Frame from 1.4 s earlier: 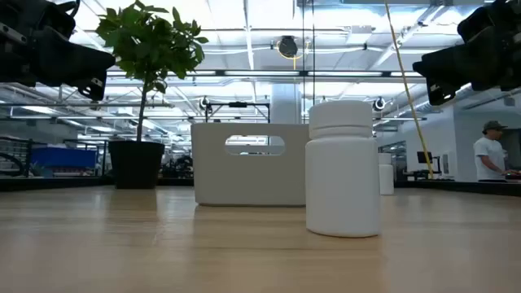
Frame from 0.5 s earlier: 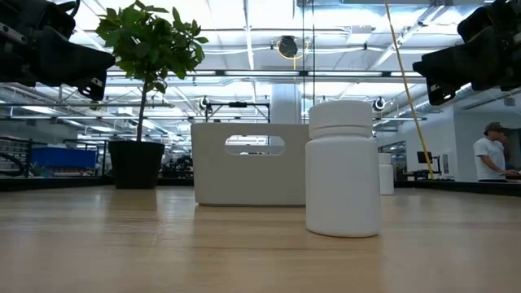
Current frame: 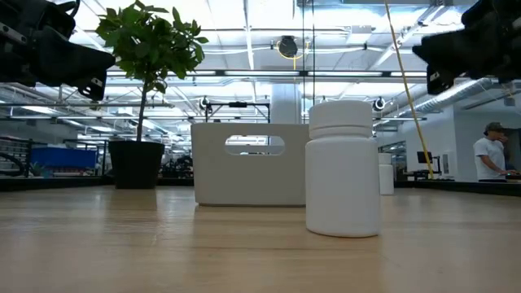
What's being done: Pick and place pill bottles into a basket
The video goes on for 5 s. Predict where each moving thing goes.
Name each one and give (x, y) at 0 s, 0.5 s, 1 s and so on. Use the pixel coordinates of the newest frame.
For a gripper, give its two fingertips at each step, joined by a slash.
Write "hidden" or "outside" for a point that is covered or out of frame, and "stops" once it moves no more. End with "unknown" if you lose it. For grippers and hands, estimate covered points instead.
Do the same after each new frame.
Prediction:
robot's right gripper: (427, 40)/(419, 47) (413, 32)/(409, 40) (400, 36)/(400, 36) (357, 42)/(356, 49) (349, 104)/(363, 110) (363, 136)/(379, 138) (364, 139)/(379, 142) (374, 162)/(389, 162) (368, 160)/(381, 163) (373, 161)/(382, 163) (374, 161)/(380, 163)

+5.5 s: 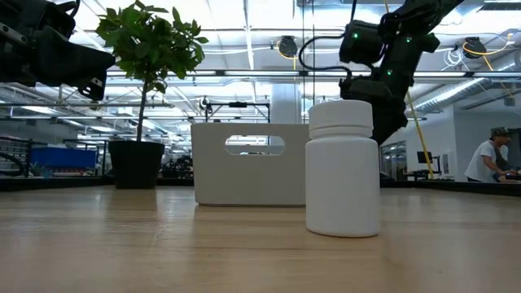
white pill bottle: hidden (317, 119) (283, 64) (280, 70) (275, 109) (274, 146) (275, 158) (276, 165) (276, 169) stops
robot's right gripper: (357, 146)/(363, 149) (315, 95)/(320, 103) (291, 42)/(293, 52) (284, 54)/(287, 63) (269, 95)/(273, 102) (270, 141)/(273, 144) (272, 151)/(275, 154) (274, 152)/(275, 155) (273, 147)/(274, 150) (303, 100)/(298, 108) (458, 44)/(433, 74)

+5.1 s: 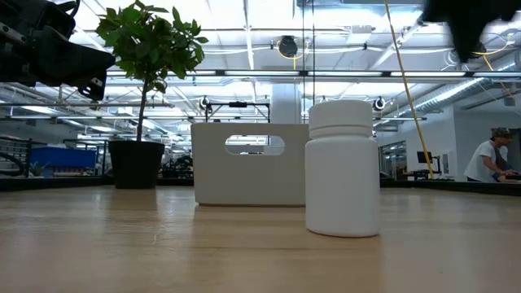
white pill bottle: hidden hidden hidden hidden hidden hidden hidden hidden (467, 85) (316, 34) (271, 59)
robot's right gripper: (510, 31)/(475, 67) outside outside outside outside outside outside outside (464, 68)/(458, 80) (318, 17)/(318, 33) (277, 44)/(279, 56)

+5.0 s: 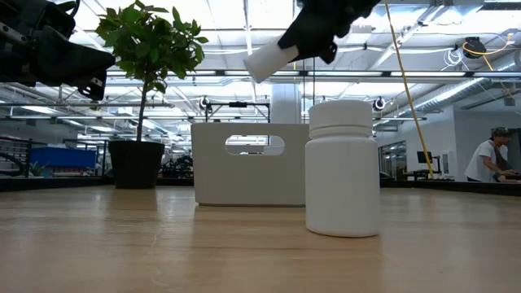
white pill bottle: (271, 59) (253, 77) (256, 103) (258, 128) (269, 152) (275, 161) (285, 165) stops
light gray plastic basket: (255, 164) (255, 164) (255, 164) (255, 164) (255, 164) (255, 164) (265, 164) stops
robot's right gripper: (277, 44)/(279, 56) (257, 64)/(260, 74) (250, 97)/(252, 104) (261, 118)/(260, 125) (289, 140)/(285, 147) (301, 161)/(296, 166) (302, 167)/(293, 169) (301, 163)/(289, 166) (292, 95)/(285, 109) (307, 5)/(284, 50) outside/(281, 38)

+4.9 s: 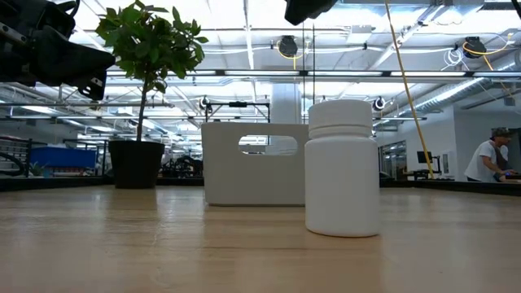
white pill bottle: (343, 169) (343, 169) (343, 169) (343, 169) (343, 169) (342, 169) (334, 150) (298, 59) (265, 3) (244, 29) (240, 110)
robot's right gripper: outside/(281, 27) (325, 36)/(283, 80) (334, 56)/(280, 102) (339, 91)/(282, 126) (342, 125)/(285, 148) (331, 129)/(286, 147) (324, 129)/(297, 142) (305, 29)/(283, 55) outside outside/(249, 4) (236, 94)/(238, 97)

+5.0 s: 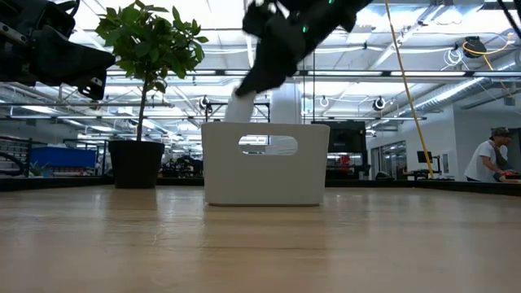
white pill bottle: (240, 110) (247, 159) (246, 160) (244, 162) (242, 166) (240, 170) stops
robot's right gripper: (236, 94)/(238, 97) (238, 138)/(239, 139) (236, 139)/(237, 141) (232, 146)/(233, 148) (229, 143)/(229, 144) (229, 143)/(229, 144) (229, 88)/(230, 92) (250, 97)/(254, 100) (250, 129)/(254, 131) (248, 140)/(253, 143) (249, 155)/(255, 157)

